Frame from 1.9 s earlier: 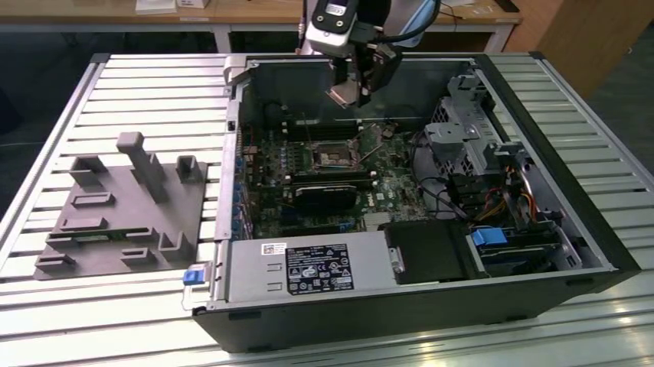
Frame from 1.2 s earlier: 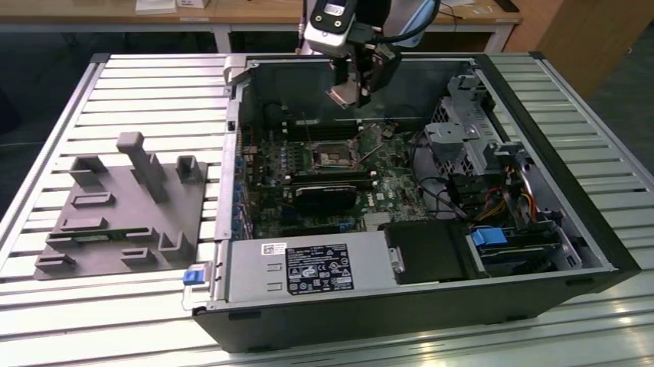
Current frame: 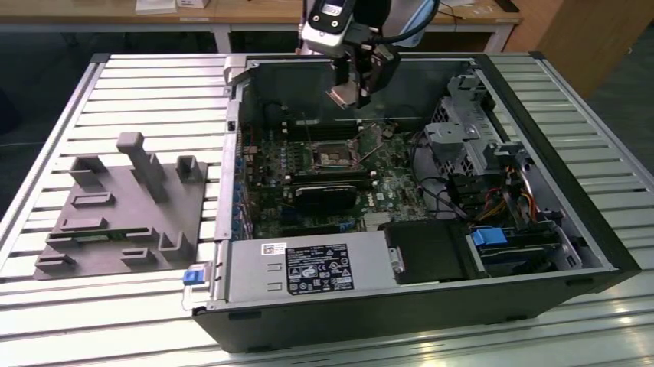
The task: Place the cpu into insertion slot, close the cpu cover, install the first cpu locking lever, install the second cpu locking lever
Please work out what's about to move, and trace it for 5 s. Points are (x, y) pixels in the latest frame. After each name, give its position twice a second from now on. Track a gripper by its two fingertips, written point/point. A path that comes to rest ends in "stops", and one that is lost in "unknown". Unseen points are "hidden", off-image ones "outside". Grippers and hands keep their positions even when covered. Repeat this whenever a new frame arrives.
gripper: (362, 104)/(344, 87) (362, 105)/(345, 87) (362, 107)/(346, 88) (361, 109)/(348, 90) (360, 110)/(349, 91) (360, 112)/(350, 92) (359, 113)/(350, 93) (359, 113)/(350, 94) (359, 114)/(350, 95) stops

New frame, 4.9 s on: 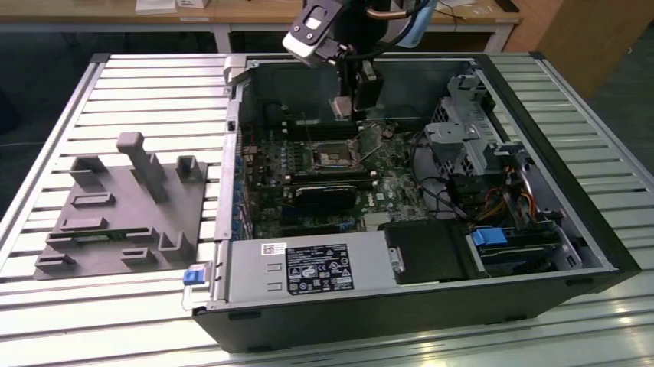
square silver CPU: (346, 106) (346, 107) (346, 108) (345, 110) (345, 112) (344, 114) (344, 115) (343, 117) stops
gripper: (358, 119)/(349, 99) (358, 120)/(349, 100) (358, 121)/(349, 102) (356, 124)/(349, 104) (356, 126)/(349, 106) (355, 127)/(348, 107) (355, 128)/(348, 108) (355, 130)/(348, 111) stops

